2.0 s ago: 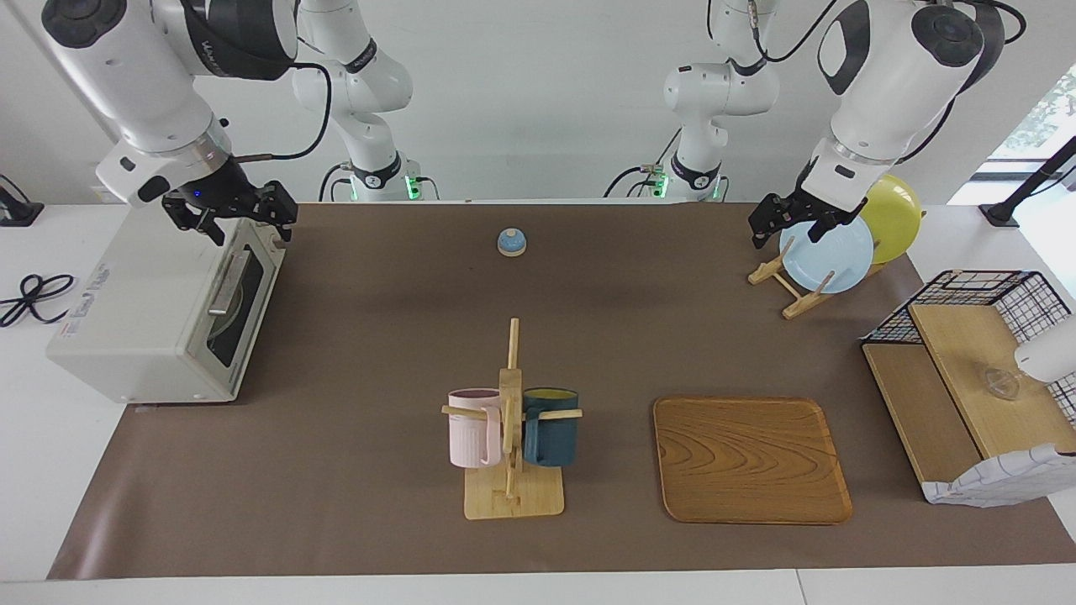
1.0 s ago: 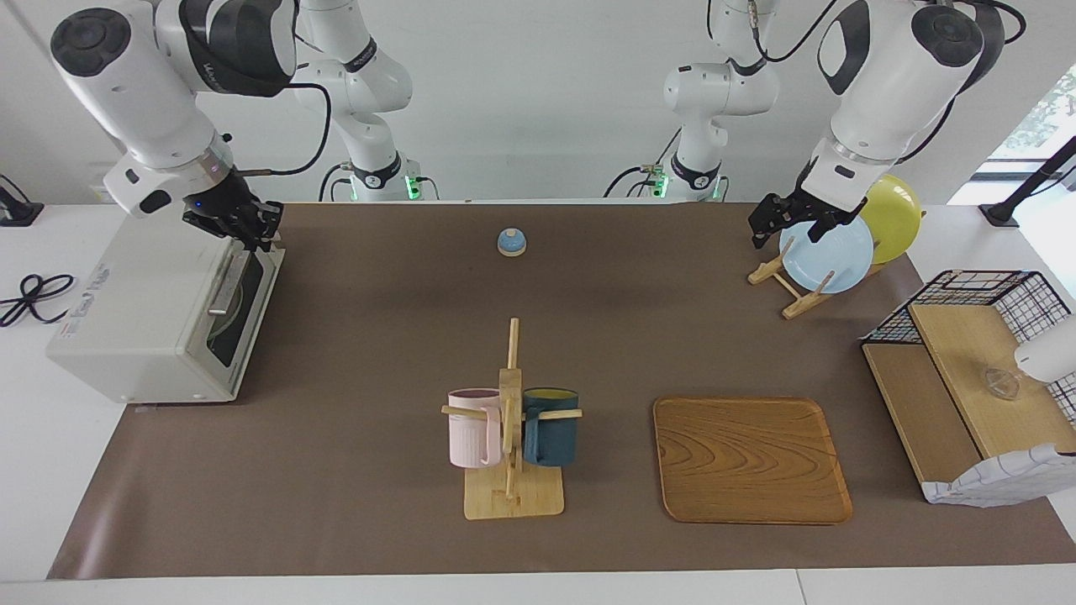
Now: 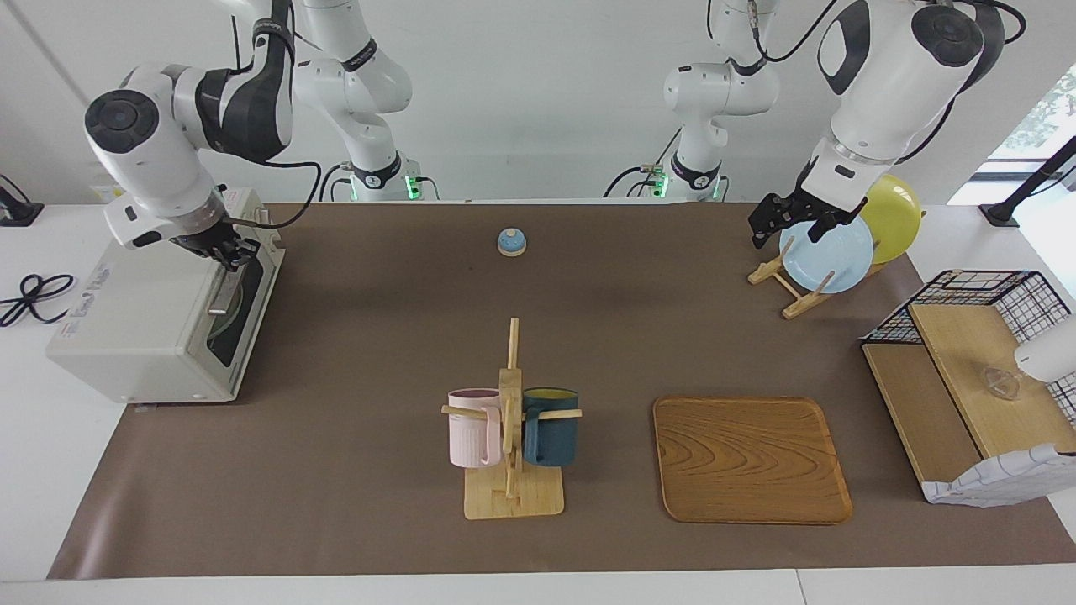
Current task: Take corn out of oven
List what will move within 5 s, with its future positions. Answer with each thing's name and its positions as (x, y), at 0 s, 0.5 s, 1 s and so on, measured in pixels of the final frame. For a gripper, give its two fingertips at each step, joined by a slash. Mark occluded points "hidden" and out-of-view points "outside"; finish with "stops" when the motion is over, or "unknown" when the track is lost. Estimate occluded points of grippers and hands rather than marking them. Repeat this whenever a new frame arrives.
toaster oven door: (240, 309) (240, 309) (240, 309) (252, 313) (275, 319) (288, 326) stops
robot's right gripper: (231, 267)/(232, 267) (234, 270)/(234, 270) (233, 271)/(234, 271) (270, 280)/(270, 280) (319, 305)/(319, 305) (337, 322)/(337, 322) (343, 331)/(344, 331) (363, 332)/(363, 332) (350, 323)/(360, 324) (282, 308)/(302, 311) (258, 308)/(278, 310)

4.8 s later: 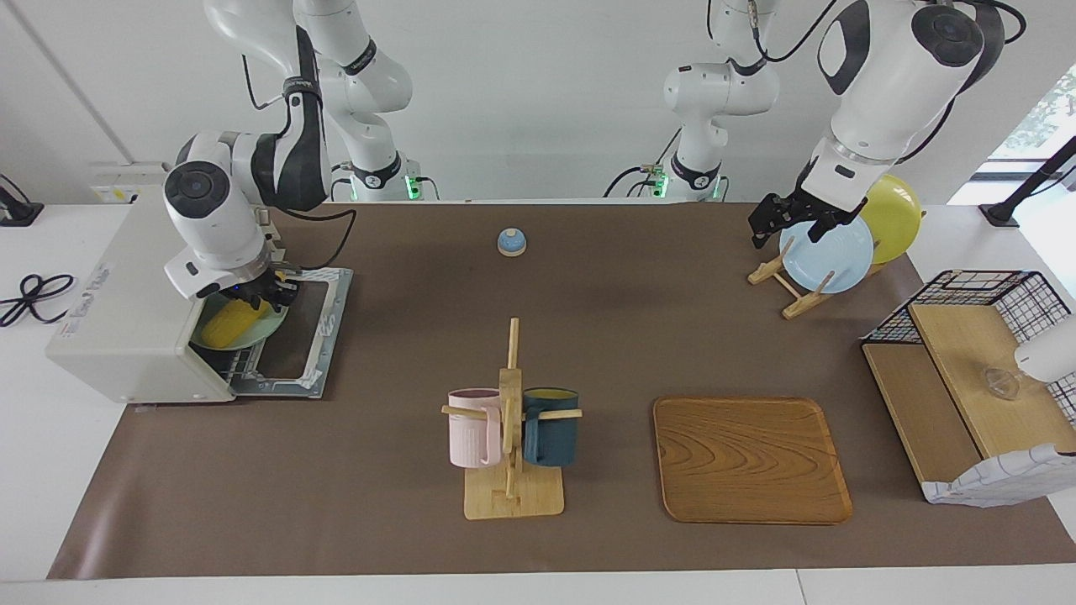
pale green plate: (239, 309) (237, 309) (235, 311) (233, 315) (250, 319) (341, 307) (457, 308) (502, 315) (514, 320) stops
yellow corn cob: (242, 309) (242, 309) (240, 311) (238, 314) (254, 317) (334, 302) (446, 303) (500, 311) (525, 317) stops
robot's left gripper: (763, 242)/(814, 236) (763, 242)/(814, 236) (762, 242)/(814, 236) (763, 242)/(815, 236) (763, 242)/(815, 236) (766, 243)/(817, 237) (776, 249)/(828, 241) (780, 251)/(831, 244) (781, 252)/(833, 244) (765, 256)/(817, 250) (645, 273)/(696, 275)
robot's right gripper: (256, 306)/(276, 308) (262, 315)/(281, 317) (268, 318)/(285, 320) (275, 316)/(282, 317) (294, 312)/(296, 312) (374, 297)/(375, 297) (514, 300)/(515, 300) (556, 312)/(558, 313) (543, 308)/(568, 309) (438, 316)/(452, 320) (385, 330)/(386, 330)

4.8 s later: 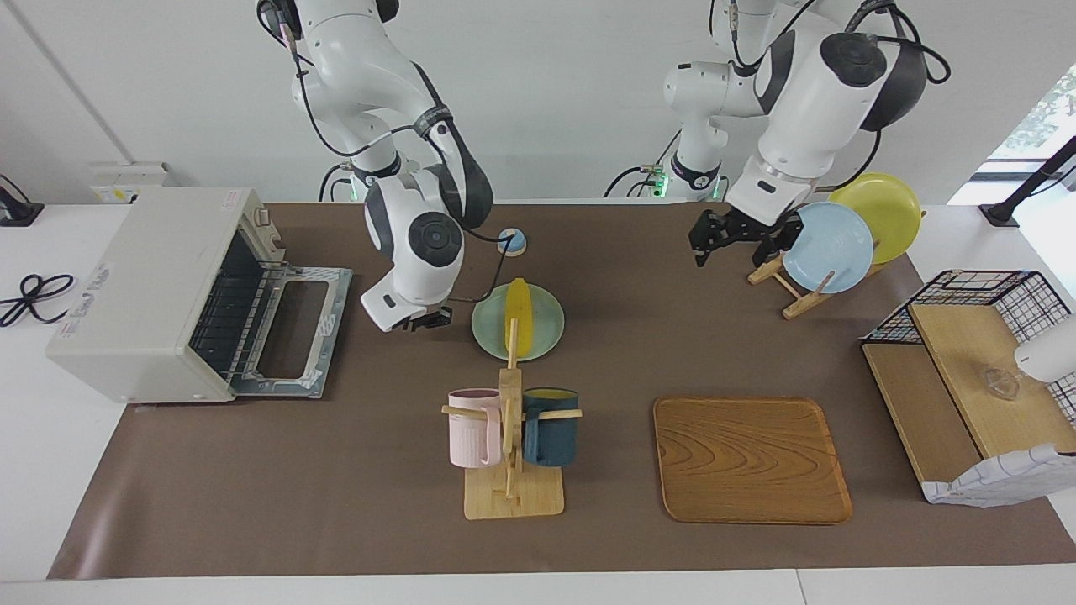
toaster oven door: (293, 331) (293, 331) (293, 331) (293, 331) (275, 324) (255, 316) (242, 311) stops
yellow corn cob: (519, 318) (526, 318) (529, 318) (527, 318) (528, 318) (530, 319) (586, 334) (702, 385) (756, 438) (756, 458) (750, 465)
robot's left gripper: (707, 262)/(759, 262) (572, 293)/(621, 296) (507, 316)/(551, 318) (503, 321)/(547, 323) (503, 324)/(546, 324) (512, 327)/(536, 326) (563, 343)/(589, 339) (705, 394)/(732, 388) (749, 453)/(776, 448) (746, 469)/(773, 465) (741, 471)/(775, 467)
robot's right gripper: (405, 326)/(412, 328) (377, 330)/(377, 330) (360, 330)/(360, 330) (341, 332)/(342, 332) (337, 327)/(338, 327) (278, 289)/(281, 289) (226, 275)/(242, 276) (224, 248)/(247, 250) (242, 232)/(275, 232) (230, 226)/(290, 225) (230, 222)/(292, 221)

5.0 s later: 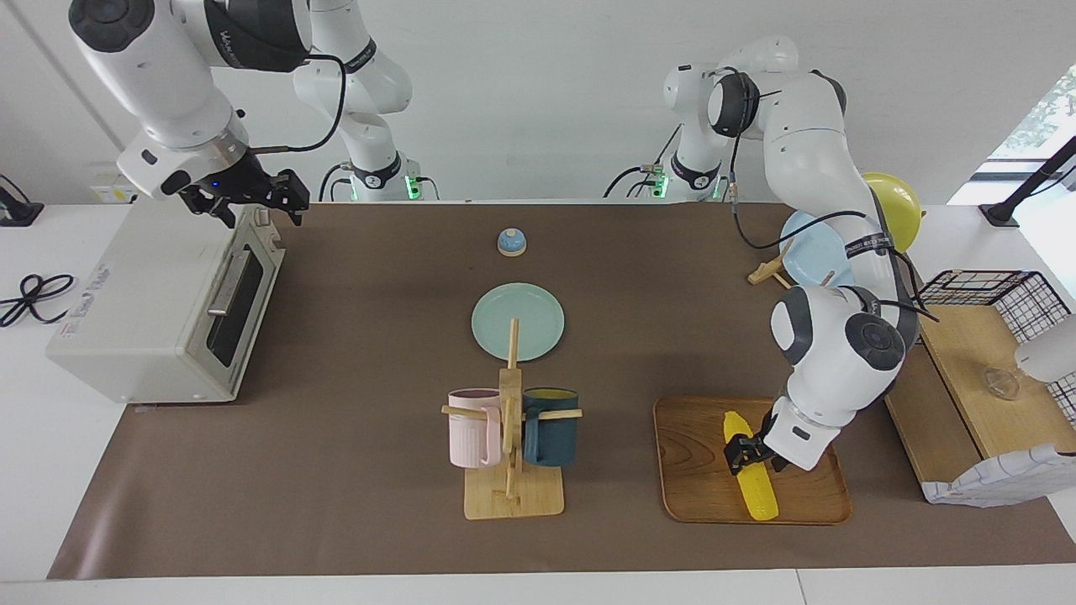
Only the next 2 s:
robot's left gripper: (740, 471)/(777, 467) (749, 438)/(800, 434) (779, 316)/(832, 311) (766, 247)/(816, 241) (750, 242)/(801, 236)

